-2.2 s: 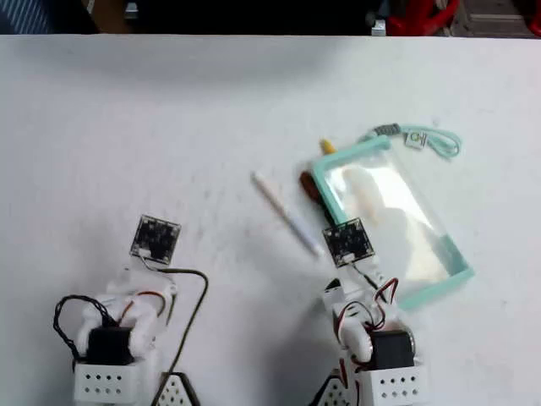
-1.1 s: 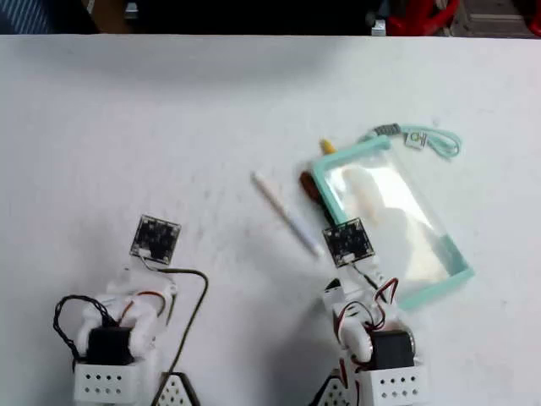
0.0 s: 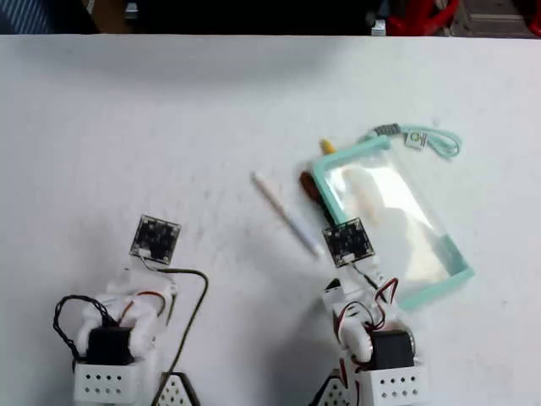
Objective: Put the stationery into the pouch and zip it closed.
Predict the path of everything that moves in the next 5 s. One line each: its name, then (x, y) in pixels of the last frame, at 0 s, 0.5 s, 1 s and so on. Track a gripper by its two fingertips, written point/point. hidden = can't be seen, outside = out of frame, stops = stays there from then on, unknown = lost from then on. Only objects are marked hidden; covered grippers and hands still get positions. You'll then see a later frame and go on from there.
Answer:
left gripper: (150, 276)/(156, 277) (147, 208)/(153, 209) (143, 192)/(148, 193) (139, 206)/(144, 207) (137, 210)/(142, 211) (135, 212)/(140, 213) (141, 215)/(146, 217) (142, 215)/(147, 217) (140, 214)/(145, 216) (140, 215)/(146, 217) (146, 217)/(151, 219)
right gripper: (334, 276)/(341, 273) (331, 276)/(338, 273) (331, 276)/(338, 273) (331, 268)/(337, 266) (315, 228)/(322, 225) (284, 205)/(300, 197) (292, 217)/(318, 202) (292, 219)/(323, 202) (292, 223)/(313, 210) (299, 222)/(311, 214) (303, 221)/(311, 217)

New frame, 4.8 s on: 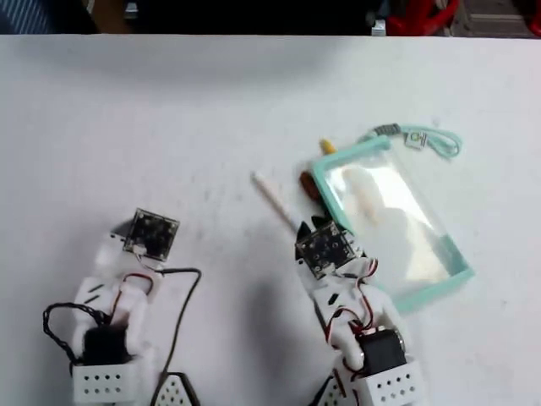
left gripper: (141, 216)/(146, 217) (153, 218)/(158, 221) (155, 220)/(160, 222) (143, 213)/(148, 215) (139, 211)/(145, 212) (139, 211)/(145, 212) (136, 212)/(142, 214) (103, 213)/(109, 213) (121, 212)/(128, 212) (140, 217)/(147, 218) (140, 217)/(147, 218)
right gripper: (303, 221)/(312, 216) (303, 221)/(309, 218) (303, 221)/(309, 218) (303, 221)/(309, 218) (303, 221)/(309, 218) (303, 221)/(309, 218) (307, 219)/(312, 217) (347, 202)/(361, 200) (357, 200)/(389, 199) (350, 206)/(382, 202) (321, 240)/(352, 226)

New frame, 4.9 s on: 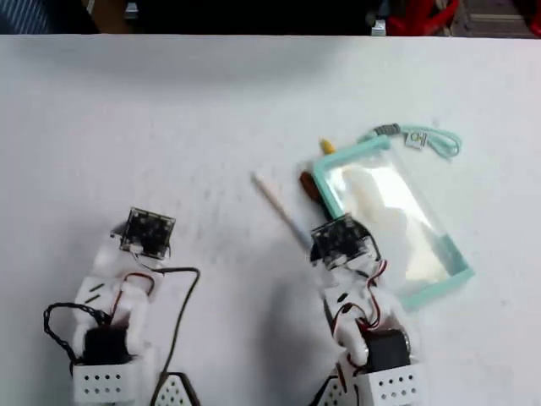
left gripper: (140, 217)/(147, 218) (140, 217)/(147, 218) (140, 217)/(147, 218) (140, 217)/(147, 218) (140, 217)/(147, 218) (140, 217)/(147, 218) (140, 217)/(147, 218) (140, 217)/(147, 218) (134, 213)/(158, 215) (128, 211)/(161, 216) (151, 195)/(192, 202)
right gripper: (319, 230)/(349, 217) (329, 280)/(365, 263) (329, 280)/(365, 263) (329, 280)/(365, 263) (327, 281)/(364, 263) (323, 282)/(361, 262) (320, 253)/(356, 232) (319, 203)/(352, 182) (319, 208)/(347, 192) (333, 206)/(364, 194) (335, 208)/(366, 196)

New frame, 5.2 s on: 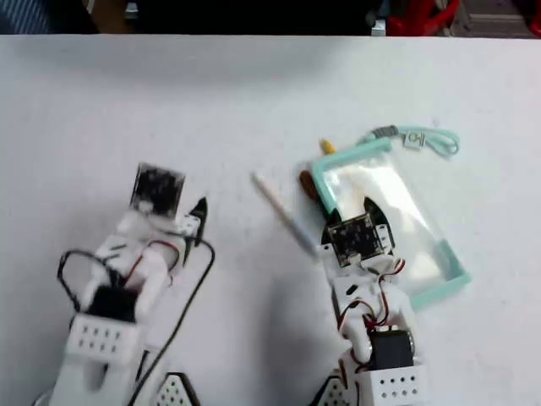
clear zip pouch with teal trim: (388, 223) (388, 223) (388, 223) (388, 223) (388, 223) (388, 223) (389, 220) (391, 211) (369, 212) (333, 218) (307, 228)
left gripper: (161, 188)/(205, 197) (167, 205)/(201, 213) (167, 205)/(201, 213) (167, 205)/(201, 213) (167, 205)/(201, 213) (167, 205)/(201, 213) (167, 205)/(201, 213) (167, 205)/(201, 213) (166, 204)/(207, 215) (164, 202)/(215, 219) (173, 210)/(229, 233)
right gripper: (336, 208)/(366, 196) (338, 219)/(371, 205) (351, 209)/(386, 200) (402, 128)/(440, 126) (399, 129)/(433, 128) (396, 131)/(427, 130) (397, 118)/(421, 117) (403, 82)/(418, 81) (394, 65)/(406, 64) (373, 60)/(387, 59) (330, 68)/(344, 67)

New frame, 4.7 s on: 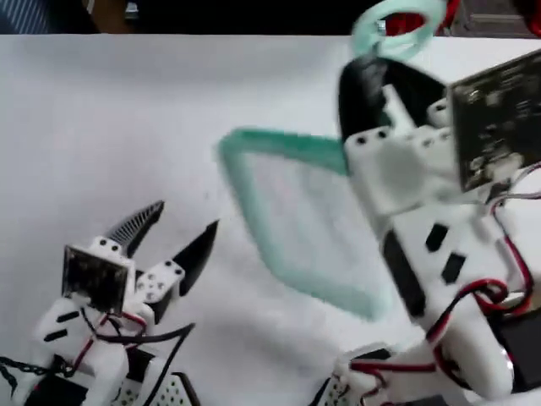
clear zip pouch with teal trim: (318, 220) (299, 233) (281, 245) (258, 215) (252, 225) (253, 216) (253, 208) (253, 207) (240, 206) (224, 201) (215, 199)
left gripper: (163, 201)/(219, 220) (180, 217)/(236, 242) (197, 232)/(254, 264) (193, 243)/(234, 261) (203, 234)/(216, 235) (201, 227)/(235, 245) (200, 215)/(252, 247) (201, 197)/(259, 228) (207, 208)/(242, 222) (201, 216)/(216, 217) (189, 219)/(206, 215)
right gripper: (365, 58)/(380, 57) (306, 76)/(321, 73) (248, 94)/(262, 90) (242, 108)/(254, 103) (222, 127)/(233, 122) (227, 125)/(238, 120) (230, 124)/(241, 119) (229, 125)/(240, 120) (224, 130)/(235, 125) (239, 132)/(249, 126) (244, 139)/(253, 133)

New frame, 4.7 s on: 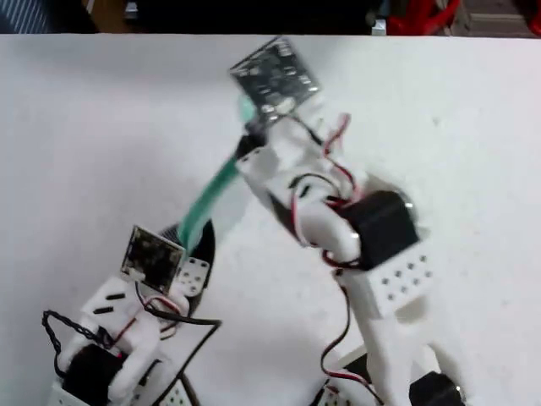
clear zip pouch with teal trim: (219, 199) (213, 199) (207, 199) (205, 199) (204, 199) (203, 200) (203, 191) (203, 181) (205, 179) (204, 179) (207, 187)
left gripper: (194, 219)/(210, 217) (186, 218)/(204, 214) (177, 218)/(198, 211) (176, 216)/(201, 209) (176, 214)/(206, 207) (177, 212)/(211, 205) (178, 212)/(208, 207) (178, 212)/(204, 207) (179, 210)/(203, 204) (182, 207)/(202, 200) (185, 206)/(204, 203)
right gripper: (250, 130)/(260, 124) (239, 145)/(248, 138) (229, 159)/(237, 152) (225, 161)/(232, 153) (222, 159)/(230, 152) (220, 158)/(228, 150) (202, 188)/(209, 181) (182, 227)/(188, 219) (174, 257)/(179, 248) (173, 268)/(177, 259) (181, 275)/(188, 257)

